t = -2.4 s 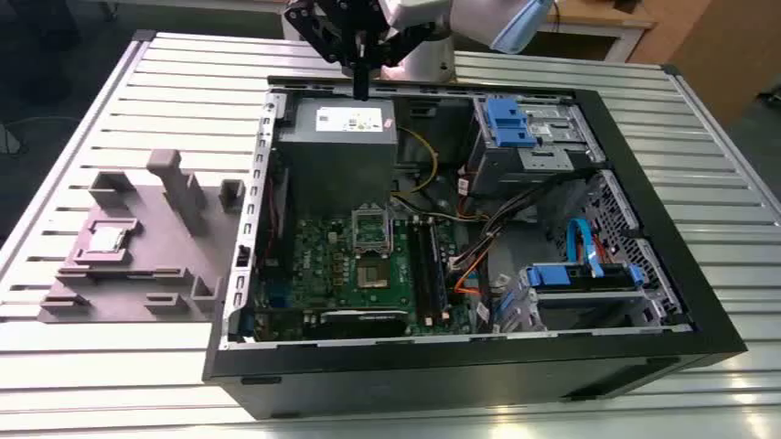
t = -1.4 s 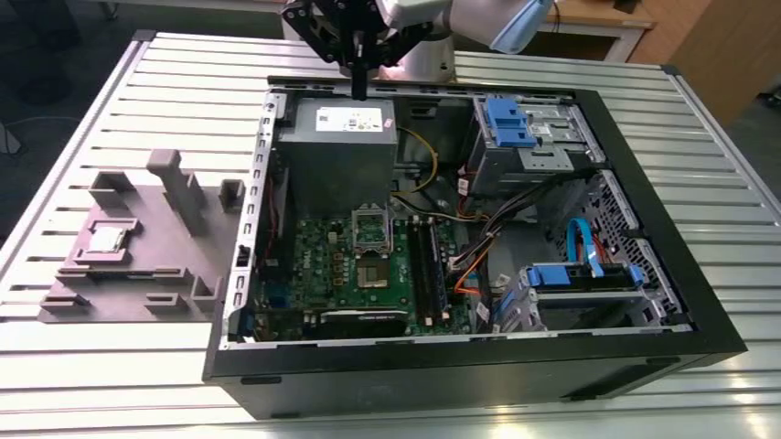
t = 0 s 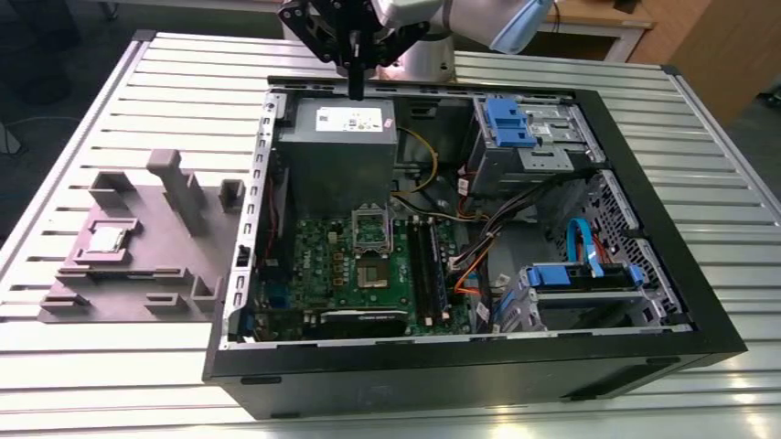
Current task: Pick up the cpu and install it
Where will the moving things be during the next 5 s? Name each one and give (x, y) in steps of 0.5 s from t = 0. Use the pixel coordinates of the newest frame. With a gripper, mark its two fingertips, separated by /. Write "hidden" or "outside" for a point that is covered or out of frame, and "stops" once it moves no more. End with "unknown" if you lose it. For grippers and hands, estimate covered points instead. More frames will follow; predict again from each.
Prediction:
gripper: (358, 100)/(357, 100) (356, 100)/(355, 100) (355, 100)/(355, 100) (354, 100)/(354, 100) (353, 100)/(353, 100) (353, 100)/(352, 100) (349, 100)/(349, 100) (345, 100)/(345, 100) (342, 99)/(342, 99) stops

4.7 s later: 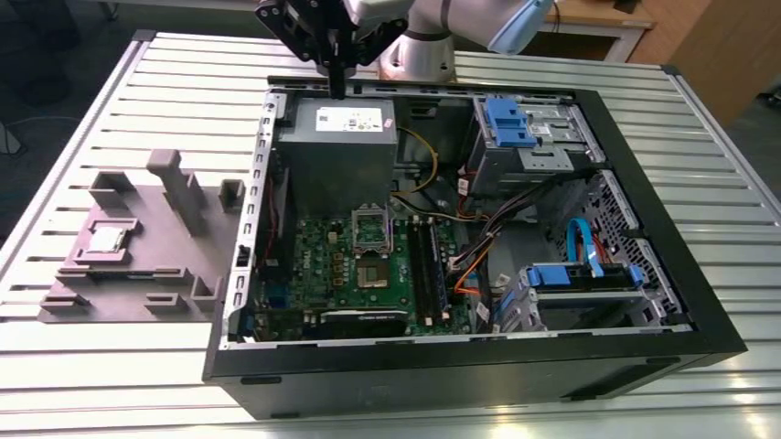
gripper: (339, 99)/(339, 99) (338, 99)/(337, 99) (337, 99)/(337, 99) (335, 99)/(334, 99) (329, 99)/(329, 99) (323, 99)/(323, 99) (318, 99)/(317, 99) (313, 99)/(313, 99) stops

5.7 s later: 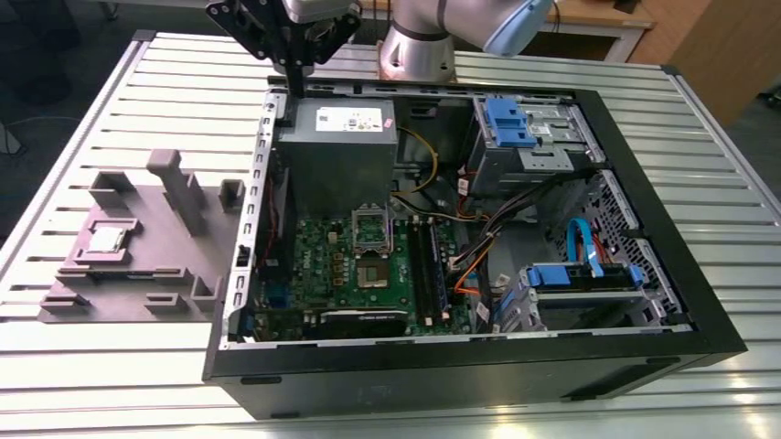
gripper: (300, 99)/(299, 99) (289, 99)/(289, 99) (279, 99)/(279, 99) (269, 99)/(269, 99) (262, 100)/(262, 100) (258, 100)/(258, 100) stops

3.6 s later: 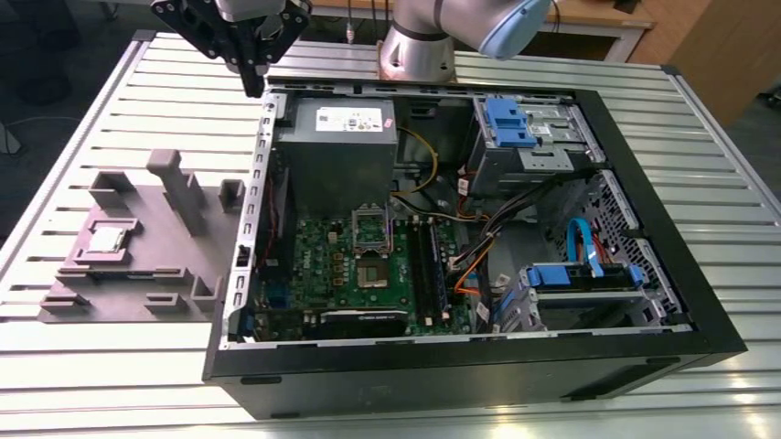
gripper: (257, 100)/(256, 100) (255, 100)/(255, 100) (254, 100)/(253, 100) (252, 100)/(252, 100) (251, 100)/(251, 100) (251, 100)/(251, 100) (249, 100)/(249, 100) (243, 101)/(243, 101) (238, 101)/(238, 101) (232, 102)/(232, 102) (224, 103)/(224, 103)

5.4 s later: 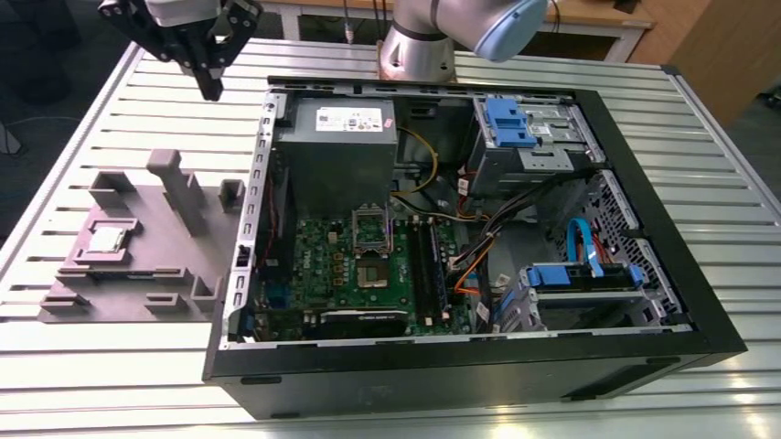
gripper: (216, 104)/(216, 104) (207, 104)/(207, 104) (201, 105)/(201, 105) (196, 105)/(196, 105) (191, 105)/(191, 105) (186, 105)/(186, 105) (182, 105)/(182, 105) (179, 105)/(178, 105) (175, 105)/(175, 105) (171, 105)/(171, 105) (167, 105)/(166, 105)

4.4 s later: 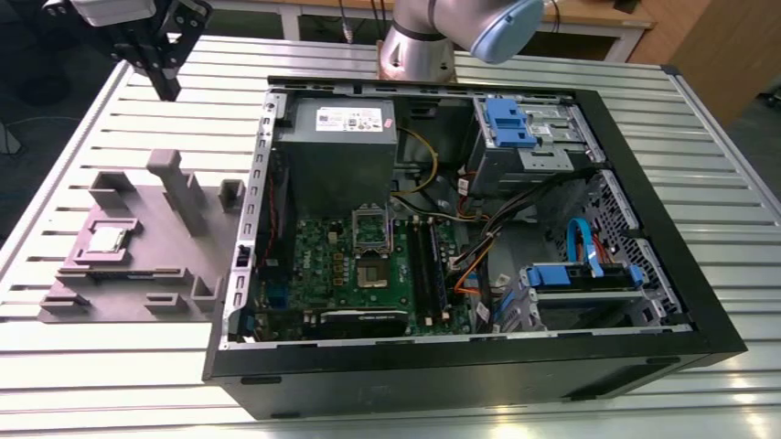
gripper: (172, 105)/(172, 105) (168, 105)/(167, 105) (163, 105)/(163, 105) (157, 105)/(157, 105) (152, 105)/(152, 105) (146, 105)/(146, 105) (141, 106)/(141, 106) (136, 106)/(136, 106) (131, 106)/(131, 106) (127, 105)/(126, 105) (122, 105)/(122, 105)

